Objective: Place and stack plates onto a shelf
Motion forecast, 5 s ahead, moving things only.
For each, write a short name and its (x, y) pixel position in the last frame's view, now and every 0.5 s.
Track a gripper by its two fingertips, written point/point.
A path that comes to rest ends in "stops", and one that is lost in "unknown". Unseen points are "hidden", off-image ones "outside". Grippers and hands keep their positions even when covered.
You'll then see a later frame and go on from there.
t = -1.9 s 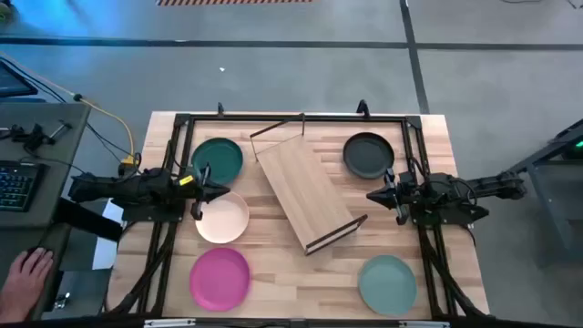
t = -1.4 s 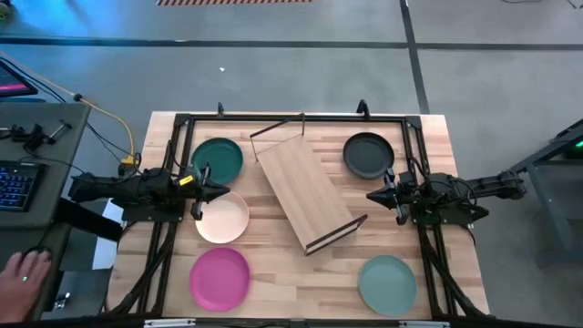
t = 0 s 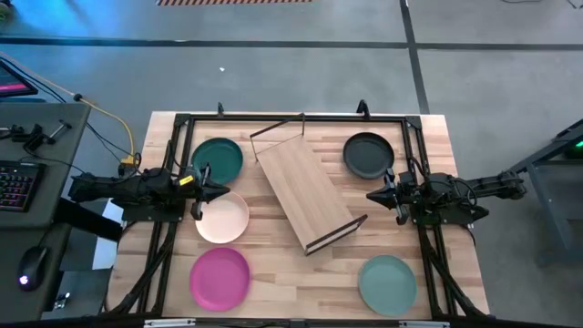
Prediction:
robot's right gripper: (367, 197)/(367, 197) (367, 197)/(367, 197) (367, 197)/(367, 197) (367, 197)/(367, 197) (367, 197)/(367, 197) (367, 197)/(367, 197) (367, 197)/(367, 197) (367, 197)/(367, 197) (367, 197)/(367, 197) (368, 193)/(368, 193) (379, 155)/(379, 155)

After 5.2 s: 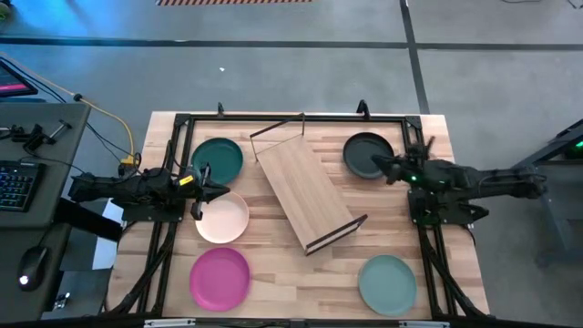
black plate: (368, 155) (368, 155) (368, 155) (366, 154) (351, 155) (334, 160) (321, 210) (321, 212) stops
robot's right gripper: (371, 157)/(372, 156) (375, 164)/(386, 167) (380, 167)/(391, 174) (383, 167)/(387, 170) (374, 157)/(375, 157) (356, 152)/(356, 152) (335, 189)/(335, 189) (334, 192)/(334, 192) (334, 192)/(335, 192) (335, 194)/(337, 191) (348, 175)/(353, 169)

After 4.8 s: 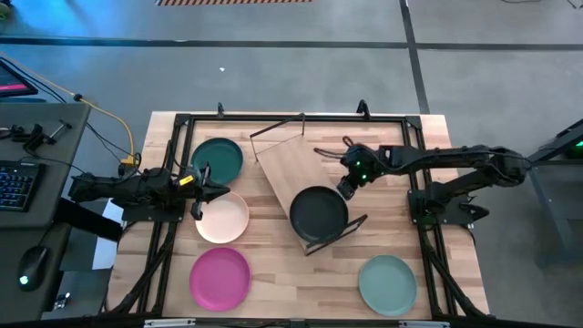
robot's left gripper: (230, 191)/(230, 191) (230, 191)/(230, 191) (230, 191)/(230, 191) (230, 191)/(230, 191) (220, 171)/(220, 171) (225, 145)/(227, 149) (212, 162)/(220, 167) (217, 175)/(225, 181) (223, 179)/(231, 185) (226, 177)/(233, 183) (225, 178)/(225, 178)
robot's right gripper: (338, 186)/(342, 182) (362, 181)/(368, 174) (348, 180)/(348, 169) (350, 174)/(349, 165) (353, 156)/(353, 149) (354, 154)/(354, 147) (356, 161)/(353, 153) (355, 164)/(352, 156) stops

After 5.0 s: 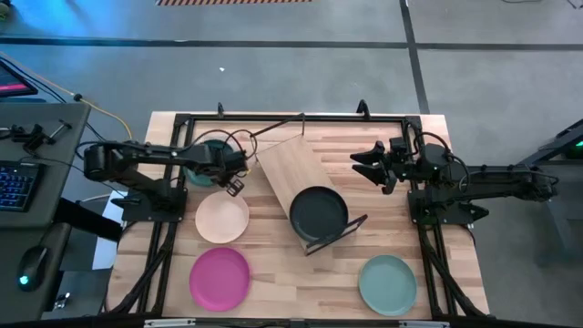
dark green plate: (209, 163) (240, 160) (272, 157) (298, 171) (310, 188) (314, 200) (318, 212) stops
robot's left gripper: (225, 178)/(225, 178) (222, 152)/(222, 152) (260, 160)/(260, 160) (297, 201)/(297, 201) (297, 220)/(297, 220) (298, 224)/(298, 224) (300, 233)/(300, 233) (305, 233)/(303, 236) (294, 211)/(290, 223) (292, 168)/(295, 178) (270, 165)/(270, 174)

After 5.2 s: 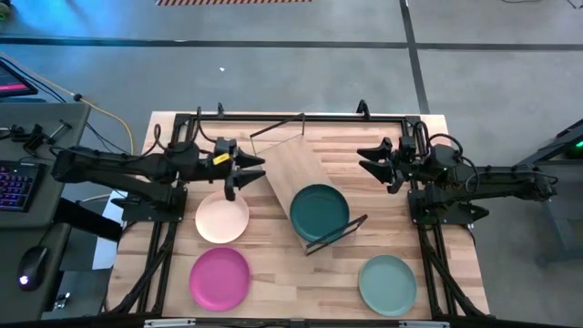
pale pink plate: (222, 217) (222, 217) (222, 217) (222, 217) (220, 217) (236, 204) (265, 183) (278, 175) (286, 171) stops
robot's left gripper: (265, 161)/(266, 171) (232, 178)/(240, 182) (220, 220)/(229, 224) (231, 234)/(239, 240) (235, 235)/(242, 241) (239, 229)/(239, 229) (263, 206)/(263, 206) (278, 194)/(278, 194) (282, 190)/(282, 191) (283, 187)/(282, 191) (283, 170)/(286, 179)

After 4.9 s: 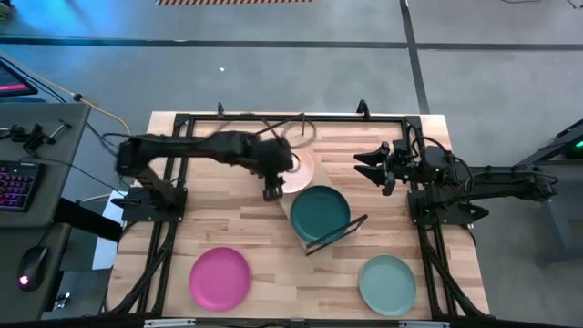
light teal plate: (387, 285) (387, 285) (387, 285) (387, 285) (387, 285) (387, 285) (387, 285) (387, 291) (381, 294) (352, 260) (311, 202)
robot's left gripper: (282, 173)/(284, 182) (270, 164)/(270, 171) (258, 155)/(258, 162) (257, 154)/(258, 160) (257, 154)/(258, 160) (257, 154)/(258, 160) (257, 153)/(258, 160) (257, 153)/(258, 160) (257, 152)/(258, 158) (256, 149)/(256, 155) (245, 136)/(243, 144)
robot's right gripper: (355, 166)/(354, 158) (352, 163)/(351, 154) (350, 164)/(349, 155) (365, 200)/(363, 191) (395, 259)/(397, 247) (395, 262)/(398, 251) (393, 261)/(396, 250) (396, 257)/(396, 257) (395, 275)/(395, 274) (344, 186)/(344, 186) (324, 153)/(324, 153)

